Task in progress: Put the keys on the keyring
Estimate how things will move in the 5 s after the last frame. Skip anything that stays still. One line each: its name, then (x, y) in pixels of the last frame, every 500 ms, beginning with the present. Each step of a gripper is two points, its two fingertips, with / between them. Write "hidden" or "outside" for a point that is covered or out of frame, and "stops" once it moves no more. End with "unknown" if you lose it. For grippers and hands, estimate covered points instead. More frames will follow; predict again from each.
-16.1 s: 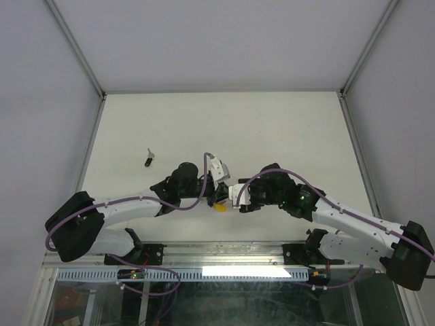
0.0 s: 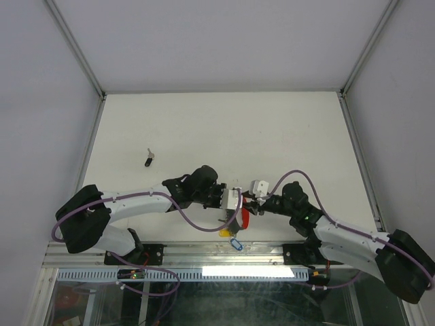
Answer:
robot's left gripper: (226, 199)/(226, 200) (226, 199)/(226, 200) (226, 198)/(226, 199) (228, 191)/(228, 197) (217, 194)/(219, 202) (222, 193)/(224, 199) (226, 199)/(227, 206) (228, 199)/(229, 203) (230, 201)/(230, 202) (230, 200)/(230, 201) (227, 197)/(227, 198)
robot's right gripper: (235, 202)/(237, 195) (229, 203)/(230, 195) (225, 199)/(226, 196) (228, 195)/(228, 195) (231, 194)/(231, 194) (229, 197)/(229, 197) (229, 198)/(229, 198) (229, 201)/(229, 201) (229, 201)/(230, 198) (238, 186)/(240, 180) (241, 191)/(244, 185)

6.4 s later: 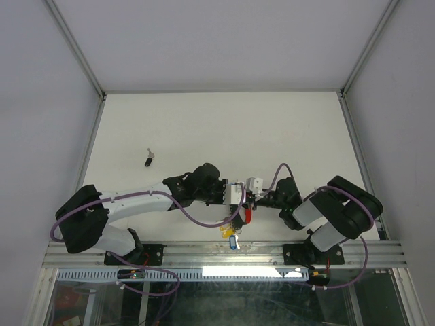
red-handled keyring with tagged keys: (236, 221) (236, 220) (235, 220) (235, 219) (235, 219) (235, 218) (235, 218) (237, 216) (238, 212) (237, 209) (234, 207)
robot's left gripper: (227, 195)/(227, 196) (228, 196)/(228, 196) (222, 195)/(223, 201) (226, 195)/(228, 200) (228, 194)/(229, 198) (227, 197)/(228, 201) (230, 198)/(230, 201) (231, 199)/(231, 199) (232, 187)/(232, 187) (226, 190)/(226, 191) (212, 183)/(212, 183)
robot's right gripper: (228, 198)/(229, 193) (227, 195)/(227, 195) (229, 194)/(229, 194) (229, 196)/(229, 196) (229, 196)/(229, 196) (229, 196)/(229, 196) (229, 197)/(229, 197) (230, 197)/(230, 196) (240, 188)/(242, 182) (247, 182)/(251, 177) (247, 186)/(250, 181)

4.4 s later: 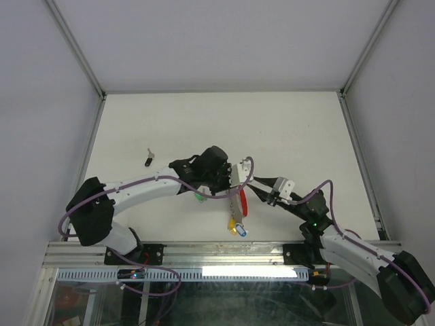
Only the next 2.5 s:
robot's left gripper: (229, 187)/(230, 188) (216, 185)/(216, 186) (212, 182)/(212, 183) (185, 149)/(191, 151) (160, 150)/(177, 150) (159, 153)/(176, 154)
robot's right gripper: (247, 183)/(250, 177) (247, 186)/(250, 181) (246, 188)/(250, 183) (238, 174)/(245, 169) (216, 178)/(221, 172) (216, 194)/(220, 188)

